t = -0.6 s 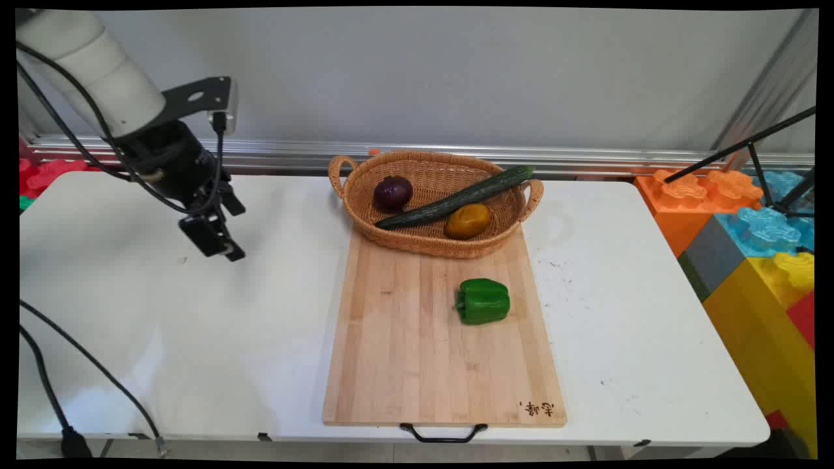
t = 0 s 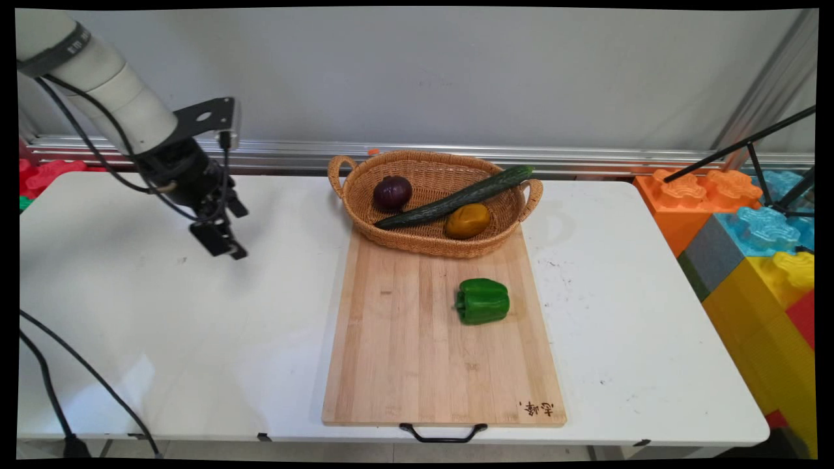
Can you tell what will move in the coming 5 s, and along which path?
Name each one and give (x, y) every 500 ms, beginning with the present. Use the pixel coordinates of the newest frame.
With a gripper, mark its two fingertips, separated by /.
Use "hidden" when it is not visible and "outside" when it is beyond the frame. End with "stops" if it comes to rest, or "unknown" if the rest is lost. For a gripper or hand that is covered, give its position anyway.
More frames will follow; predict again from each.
robot gripper: (241, 255)/(244, 212) (287, 252)/(285, 213) (334, 248)/(327, 214) (398, 229)/(387, 197) (465, 209)/(450, 177) (483, 217)/(466, 186) (485, 223)/(469, 191) (482, 227)/(469, 195) (475, 232)/(466, 200) stops

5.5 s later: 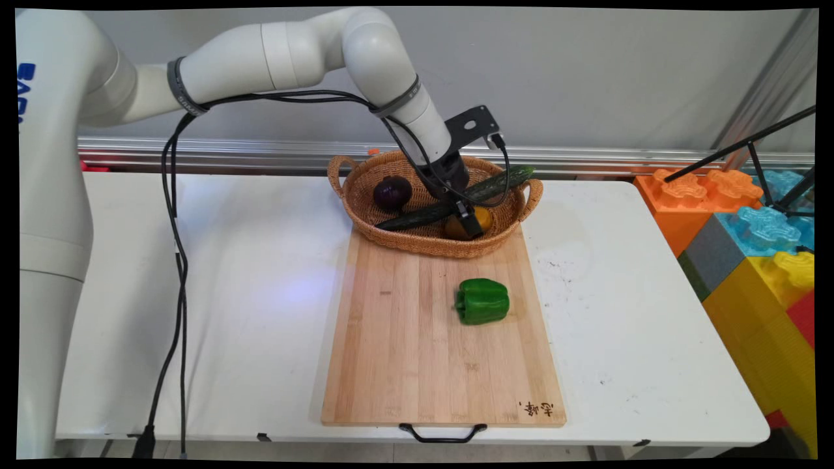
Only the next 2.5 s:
yellow-orange potato: (468, 223) (469, 221) (470, 208) (461, 236) (457, 313) (464, 357)
robot gripper: (476, 236)/(468, 203) (473, 227)/(469, 208) (473, 215)/(469, 195) (465, 240)/(460, 222) (463, 318)/(459, 299) (469, 363)/(465, 343)

